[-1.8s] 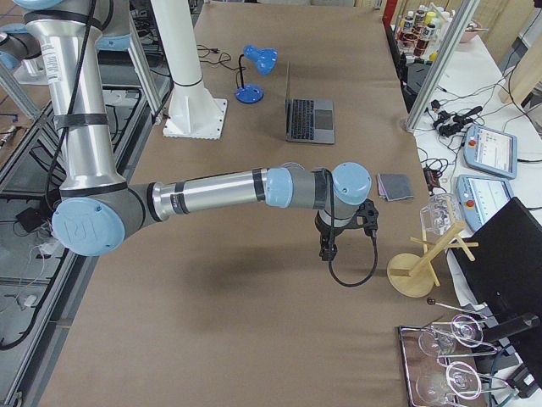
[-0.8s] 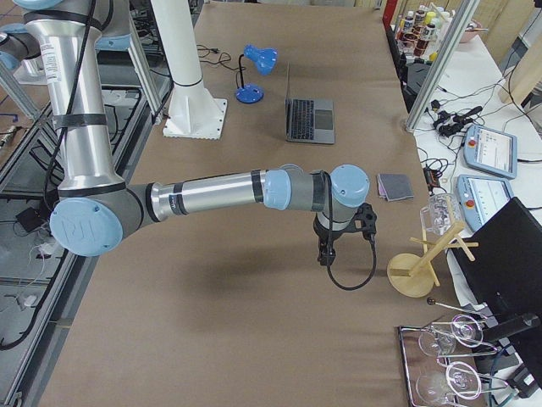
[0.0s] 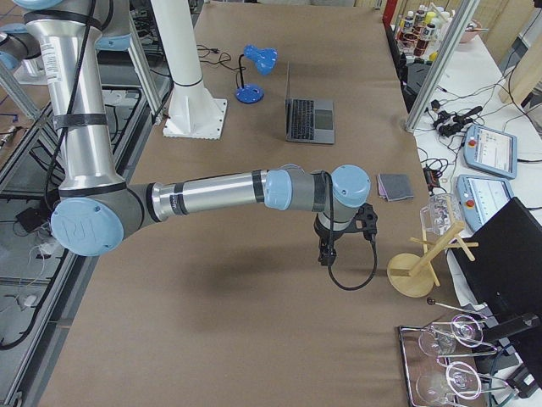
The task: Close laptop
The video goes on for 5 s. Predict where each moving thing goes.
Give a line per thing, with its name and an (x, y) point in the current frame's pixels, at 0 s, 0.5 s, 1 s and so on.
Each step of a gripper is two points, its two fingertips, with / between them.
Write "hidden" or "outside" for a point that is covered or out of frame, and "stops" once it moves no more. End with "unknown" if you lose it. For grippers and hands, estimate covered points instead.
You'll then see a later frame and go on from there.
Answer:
robot's left gripper: outside outside (325, 15)/(327, 20) (320, 37)/(321, 39) (312, 48)/(312, 48) (298, 57)/(298, 57) (287, 65)/(287, 65) (277, 71)/(277, 71) stops
robot's right gripper: (319, 229)/(322, 259) (322, 226)/(325, 256) (336, 205)/(340, 231) (334, 179)/(333, 195) (311, 161)/(311, 161) (283, 137)/(283, 137) (271, 127)/(271, 127) (265, 123)/(265, 123) (264, 114)/(264, 114) (269, 113)/(269, 113) (278, 113)/(278, 113)

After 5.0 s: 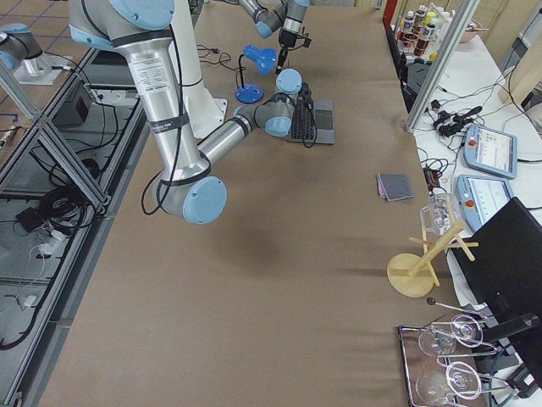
robot's left gripper: (278, 75)/(278, 75) (287, 76)/(287, 76) (300, 77)/(300, 77) (309, 82)/(309, 82) (315, 88)/(315, 88) (319, 91)/(319, 91) (321, 93)/(321, 93) (324, 98)/(324, 98) (326, 100)/(326, 100) (331, 85)/(332, 87) (343, 40)/(345, 44)
robot's right gripper: (278, 113)/(278, 113) (288, 111)/(288, 111) (304, 112)/(304, 112) (319, 119)/(319, 119) (322, 118)/(322, 118) (325, 123)/(325, 123) (328, 129)/(328, 129) (330, 129)/(330, 129) (335, 125)/(335, 125) (347, 122)/(347, 124) (364, 120)/(364, 137)

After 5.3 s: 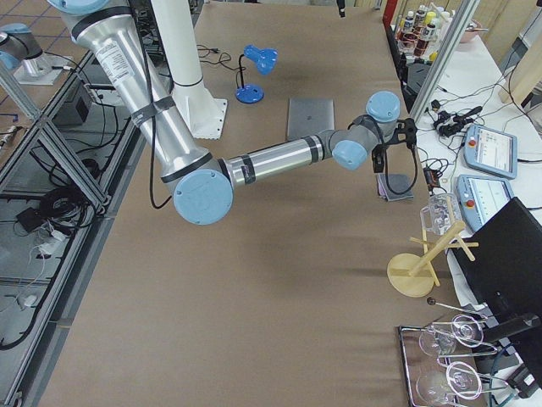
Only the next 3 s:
robot's left gripper: (340, 16)/(342, 19) outside outside outside outside outside outside
robot's right gripper: (374, 142)/(376, 166) (373, 204)/(382, 229) (340, 232)/(348, 258) (305, 224)/(308, 252) (303, 227)/(304, 256) (303, 232)/(304, 262) (305, 236)/(306, 267)

